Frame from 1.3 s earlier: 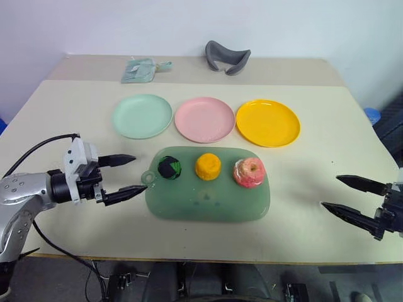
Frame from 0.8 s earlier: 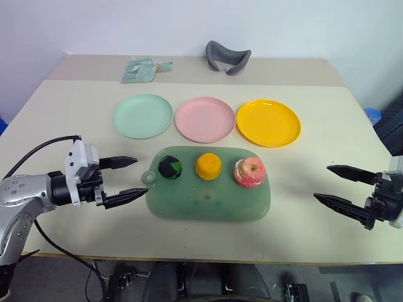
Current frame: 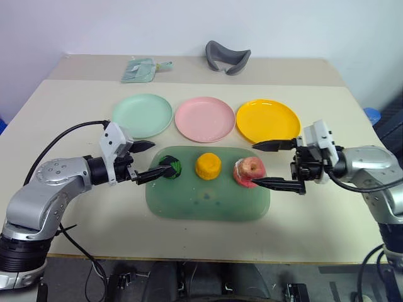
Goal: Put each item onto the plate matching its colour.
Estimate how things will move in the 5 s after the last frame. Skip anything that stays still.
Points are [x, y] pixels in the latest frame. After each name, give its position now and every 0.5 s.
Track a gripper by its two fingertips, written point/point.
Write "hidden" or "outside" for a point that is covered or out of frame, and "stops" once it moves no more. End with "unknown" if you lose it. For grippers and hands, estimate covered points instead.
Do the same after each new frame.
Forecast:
dark green striped toy watermelon: [169, 167] [173, 166] [150, 122] hidden [122, 116] stops
round yellow toy cake: [208, 166] [208, 166] [208, 166] [208, 166] [208, 166] [208, 166] [208, 165] [205, 162] [204, 158] [206, 159] [207, 160]
left gripper: [156, 144]/[173, 167] [169, 153]/[184, 169] [145, 115]/[161, 121] [123, 90]/[148, 90] [166, 115]/[185, 129] [170, 153]/[176, 181] [153, 170]/[157, 202] [155, 168]/[162, 200] [157, 166]/[165, 198] [159, 164]/[168, 195] [161, 163]/[171, 194]
right gripper: [251, 147]/[250, 181] [241, 143]/[240, 177] [240, 139]/[239, 173] [240, 135]/[237, 169] [239, 137]/[234, 169] [219, 140]/[214, 171] [203, 151]/[200, 177] [199, 150]/[196, 169] [195, 149]/[193, 161] [199, 133]/[196, 148] [202, 136]/[197, 157]

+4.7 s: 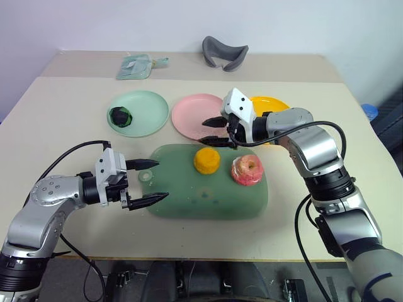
round yellow toy cake: [207, 160] [207, 160] [228, 137] [255, 108] [266, 118] [270, 120] stops
pink apple-like item: [249, 172] [249, 172] [249, 172] [249, 172] [249, 172] [249, 172] [246, 168] [231, 148] [210, 118] stops
left gripper: [160, 163]/[169, 193] [162, 164]/[171, 194] [165, 163]/[175, 194] [167, 162]/[179, 193] [170, 161]/[182, 191] [180, 162]/[188, 196] [180, 159]/[188, 191] [173, 145]/[189, 170] [167, 126]/[192, 140] [162, 135]/[187, 150] [148, 150]/[167, 175]
right gripper: [201, 123]/[198, 140] [202, 144]/[196, 169] [226, 123]/[217, 142] [256, 94]/[243, 108] [271, 93]/[251, 108] [261, 142]/[250, 164] [249, 150]/[238, 172] [234, 132]/[221, 150] [213, 104]/[198, 117] [232, 97]/[215, 118] [277, 152]/[259, 173]

